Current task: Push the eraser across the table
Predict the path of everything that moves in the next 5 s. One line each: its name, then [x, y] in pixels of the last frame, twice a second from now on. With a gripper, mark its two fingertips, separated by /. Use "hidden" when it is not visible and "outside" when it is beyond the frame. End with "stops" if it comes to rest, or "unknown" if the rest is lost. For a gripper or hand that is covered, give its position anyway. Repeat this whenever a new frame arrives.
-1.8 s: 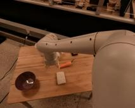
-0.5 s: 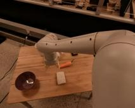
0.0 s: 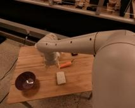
robot's right gripper: [47, 71]/[60, 70] [47, 71]/[60, 70] [47, 71]/[60, 70] [53, 67]/[65, 64] [56, 60]/[67, 57] [62, 57]/[73, 54] [64, 58]/[74, 55] [66, 58]/[76, 54] [67, 57]/[76, 53] [68, 56]/[77, 52] [69, 56]/[78, 52]

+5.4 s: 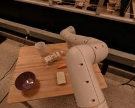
robot's right gripper: [70, 56]/[79, 52] [72, 55]/[81, 51] [75, 53]/[84, 49] [76, 53]/[85, 49] [75, 50]/[84, 46] [74, 50]/[82, 46] [74, 49]/[82, 45] [72, 48]/[80, 44] [72, 48]/[80, 44] [72, 48]/[80, 44] [70, 48]/[79, 44]

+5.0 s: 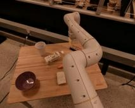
black eraser with orange label: [75, 49] [75, 49] [75, 49] [75, 49] [75, 49] [75, 49] [75, 49] hidden hidden [75, 49] [89, 42]
robot's right gripper: [70, 48]/[79, 44] [70, 48]/[79, 44] [70, 49]/[79, 44] [70, 49]/[79, 44] [73, 49]/[81, 45] [73, 53]/[80, 48] [70, 54]/[76, 47] [71, 56]/[77, 50] [73, 55]/[79, 48] [75, 53]/[81, 47] [76, 50]/[82, 43]

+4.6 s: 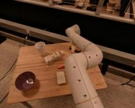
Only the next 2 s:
black eraser with orange label: [75, 49] [93, 41] [95, 43] stops
robot's right gripper: [75, 52]/[81, 46] [76, 49]/[82, 43] [75, 48]/[81, 42] stops

